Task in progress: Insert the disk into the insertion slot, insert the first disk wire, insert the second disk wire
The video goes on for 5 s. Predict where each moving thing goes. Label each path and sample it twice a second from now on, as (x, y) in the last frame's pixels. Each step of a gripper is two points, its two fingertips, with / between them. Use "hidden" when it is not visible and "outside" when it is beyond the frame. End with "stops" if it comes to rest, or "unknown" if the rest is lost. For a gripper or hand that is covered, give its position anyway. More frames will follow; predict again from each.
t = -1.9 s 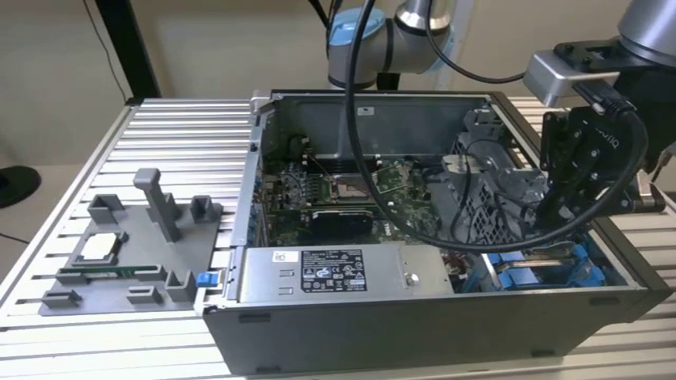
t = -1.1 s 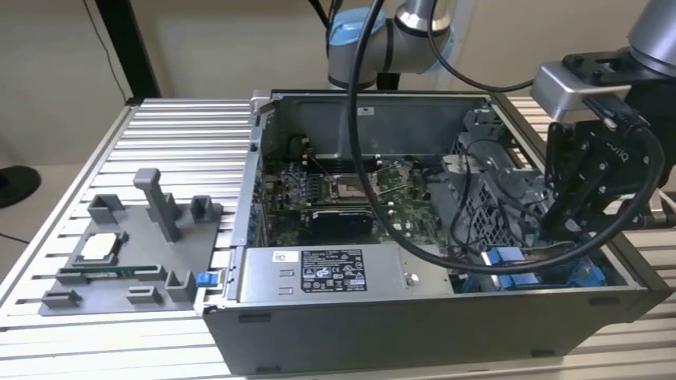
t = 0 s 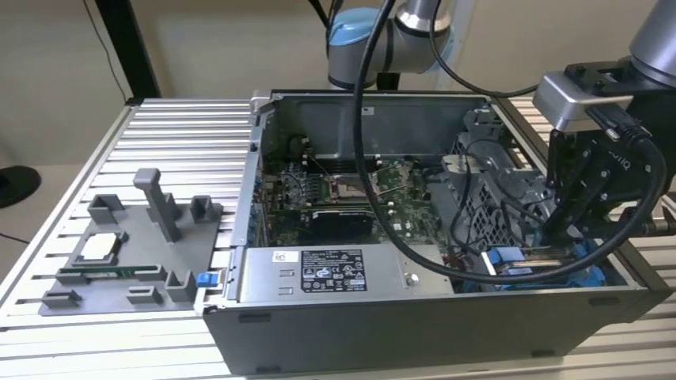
black disk power cable: (517, 215) (518, 216) (519, 216) (520, 216) (521, 216) (521, 216) (523, 216) (527, 216) (530, 216) stops

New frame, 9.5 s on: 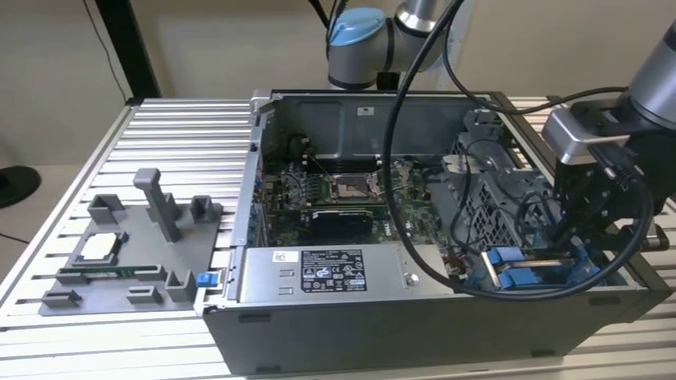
gripper: (561, 242)/(561, 242) (561, 242)/(561, 242) (560, 243)/(560, 243) (560, 243)/(560, 243) (560, 242)/(560, 242) (561, 242)/(561, 242) (561, 243)/(561, 243) (558, 247)/(558, 247) (556, 249)/(556, 249) (556, 249)/(556, 249) (543, 214)/(582, 276)

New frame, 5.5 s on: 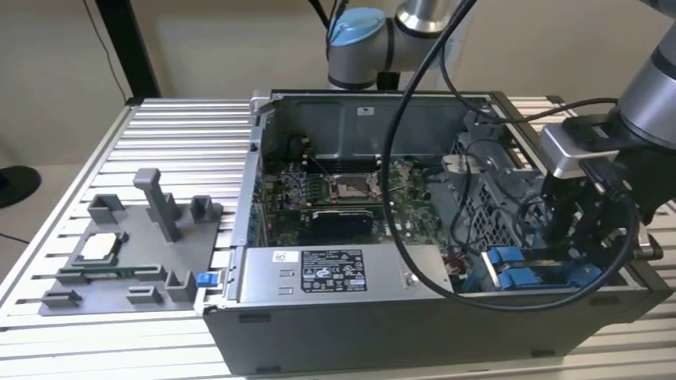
gripper: (544, 213)/(583, 275) (551, 201)/(593, 265) (559, 189)/(604, 253) (563, 182)/(610, 247) (563, 182)/(610, 247) (564, 183)/(611, 247) (567, 183)/(614, 248) (570, 183)/(618, 248) (573, 183)/(620, 248) (577, 183)/(625, 248) (580, 185)/(628, 251)

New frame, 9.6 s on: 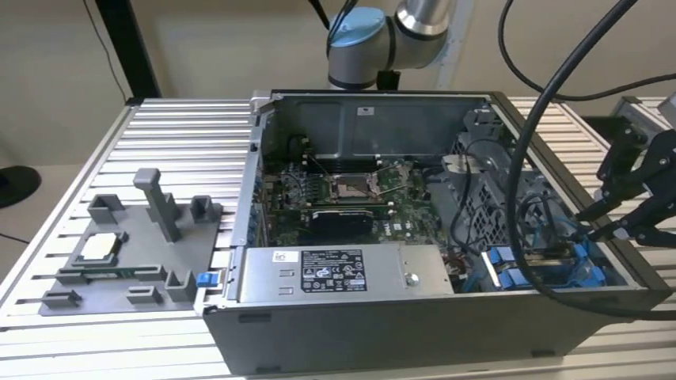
gripper: (580, 188)/(620, 258) (582, 189)/(621, 259) (583, 189)/(623, 259) (581, 190)/(620, 260) (580, 191)/(618, 261) (579, 192)/(618, 262) (587, 230)/(587, 230) (587, 230)/(587, 230) (585, 229)/(585, 229) stops

